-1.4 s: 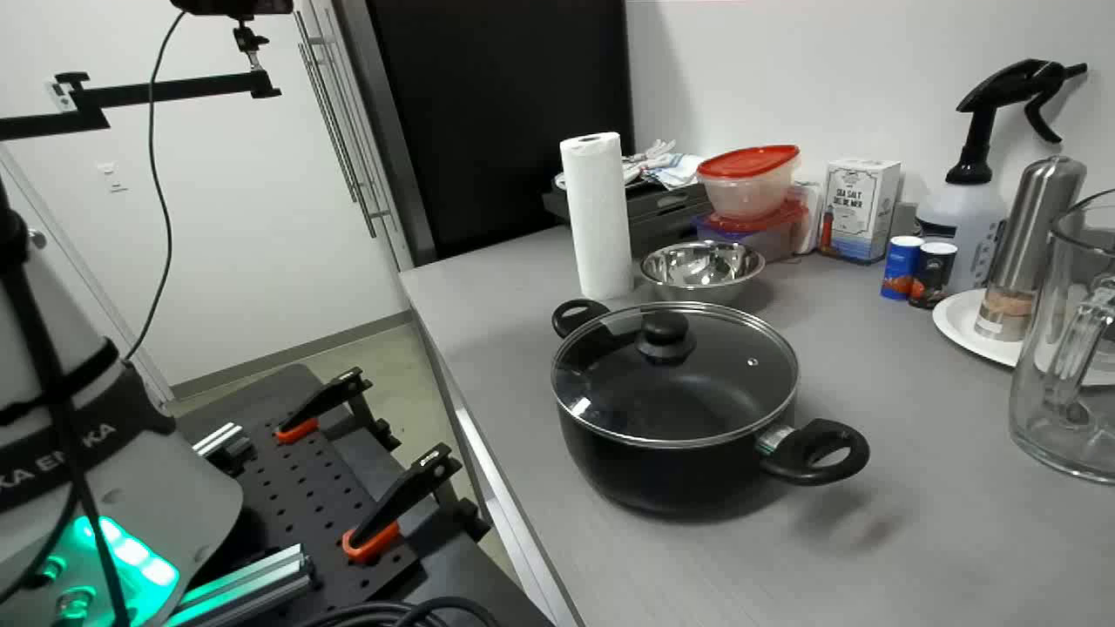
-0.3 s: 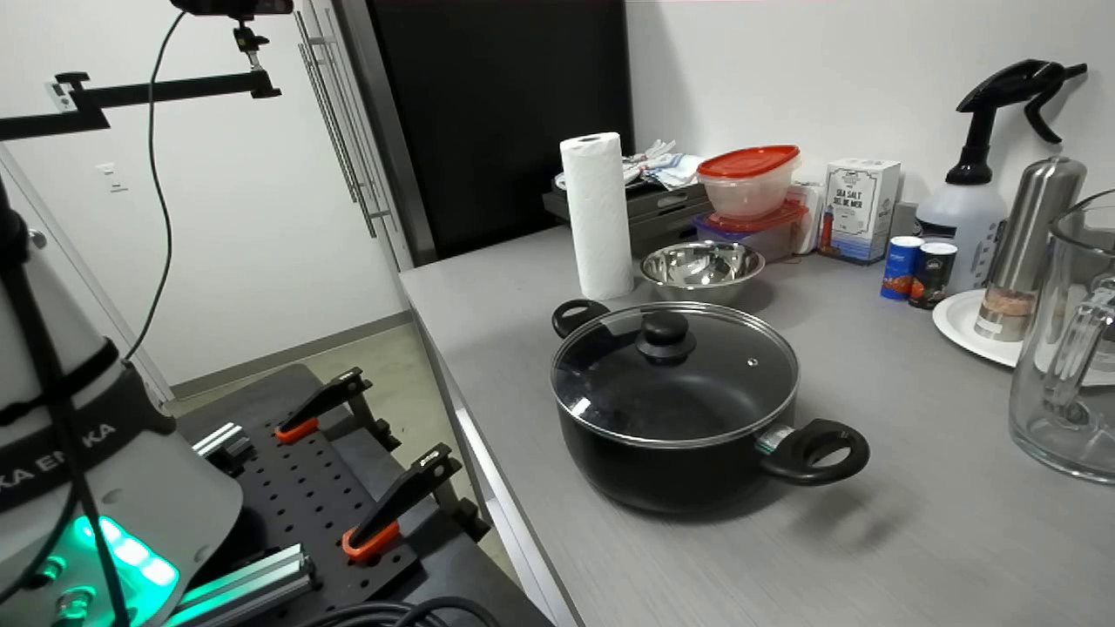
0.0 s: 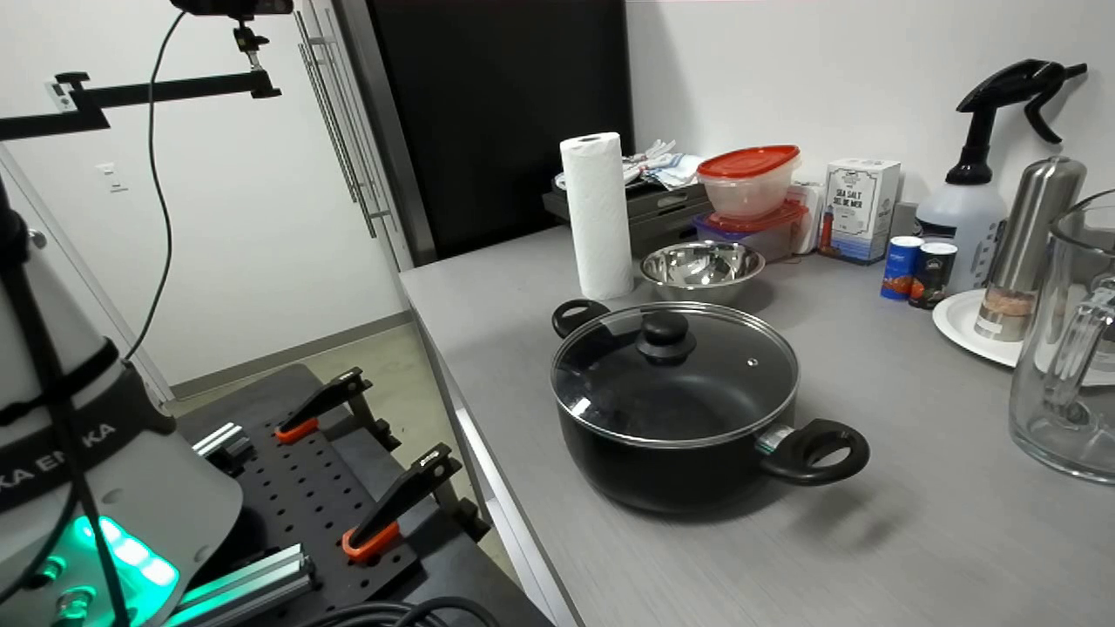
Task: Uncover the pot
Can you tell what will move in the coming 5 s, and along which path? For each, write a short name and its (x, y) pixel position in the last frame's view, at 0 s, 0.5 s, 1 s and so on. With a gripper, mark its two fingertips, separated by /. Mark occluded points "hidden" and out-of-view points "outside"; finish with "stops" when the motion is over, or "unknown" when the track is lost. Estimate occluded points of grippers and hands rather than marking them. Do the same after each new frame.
gripper: outside outside outside/(378, 1) (522, 48)/(472, 49) (582, 118)/(545, 105) (609, 178)/(585, 155) (629, 222)/(617, 193) (644, 262)/(640, 230) (662, 292)/(662, 257) (658, 319)/(661, 283) (652, 328)/(659, 291)

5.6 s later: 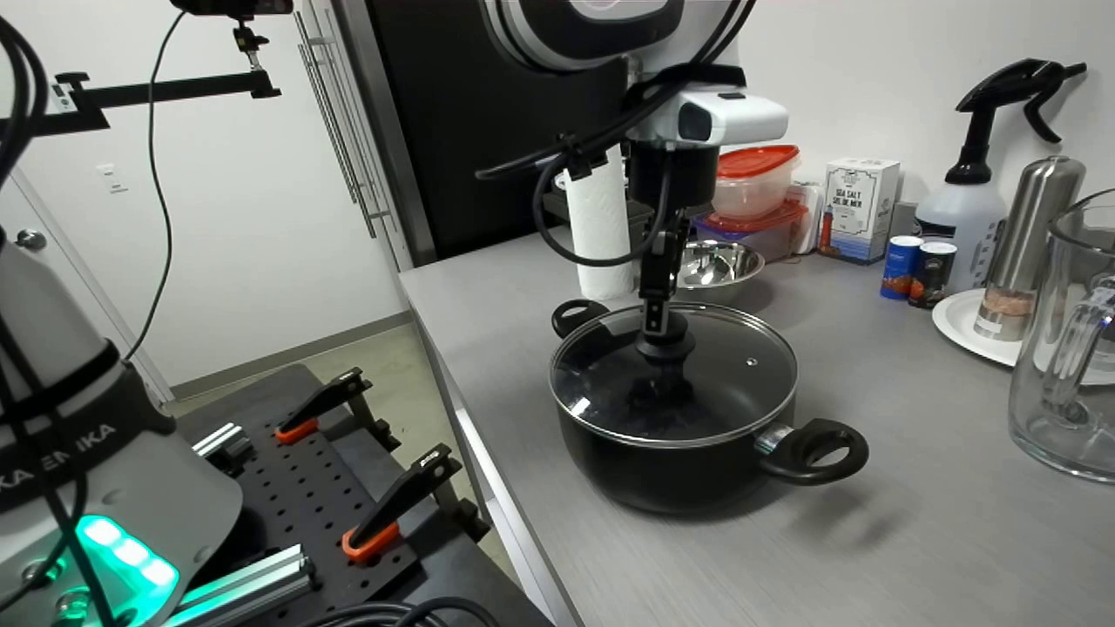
glass lid with black knob: (674, 371) (674, 368) (674, 366) (676, 359) (676, 351) (667, 335) (653, 318) (615, 301) (576, 283) (534, 271) (500, 278)
gripper: (657, 333)/(666, 297) (661, 339)/(671, 304) (664, 342)/(670, 322) (663, 341)/(669, 322) (667, 324)/(672, 303) (664, 298)/(668, 278) (646, 292)/(644, 275) (610, 268)/(603, 258) (572, 255)/(563, 250) (533, 243)/(523, 243) (498, 254)/(486, 255)

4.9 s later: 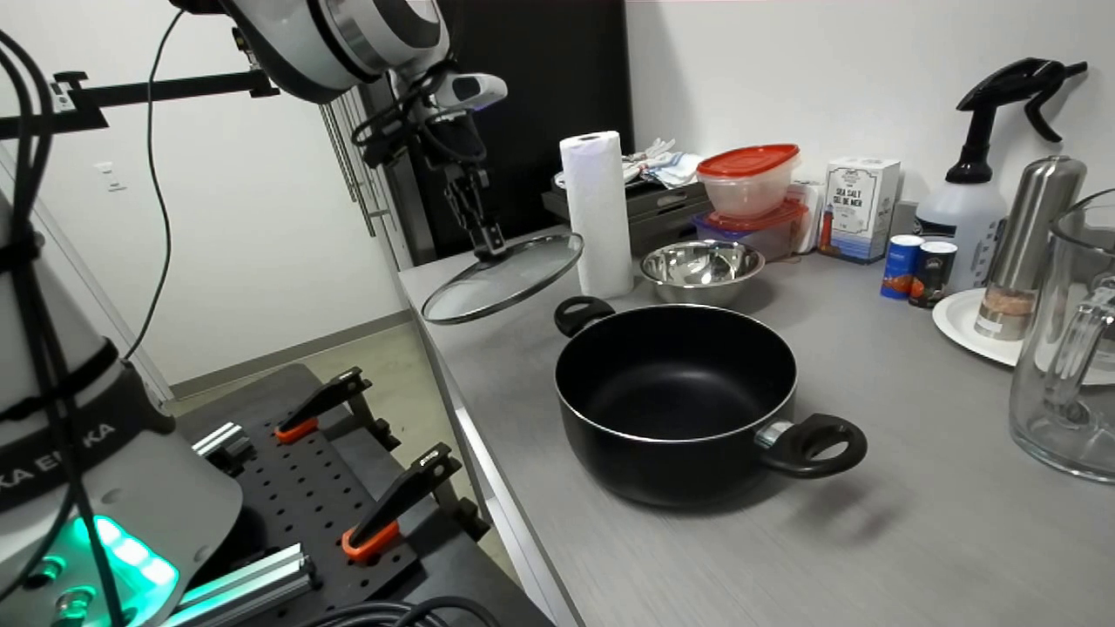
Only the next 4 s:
glass lid with black knob: (502, 277) (491, 286) (509, 296) (510, 305) (511, 313) (513, 322) (519, 331) stops
gripper: (501, 251)/(490, 252) (489, 262)/(476, 263) (508, 274)/(495, 274) (526, 293)/(513, 291) (520, 302)/(508, 298) (516, 303)/(503, 297) (525, 312)/(513, 306) stops

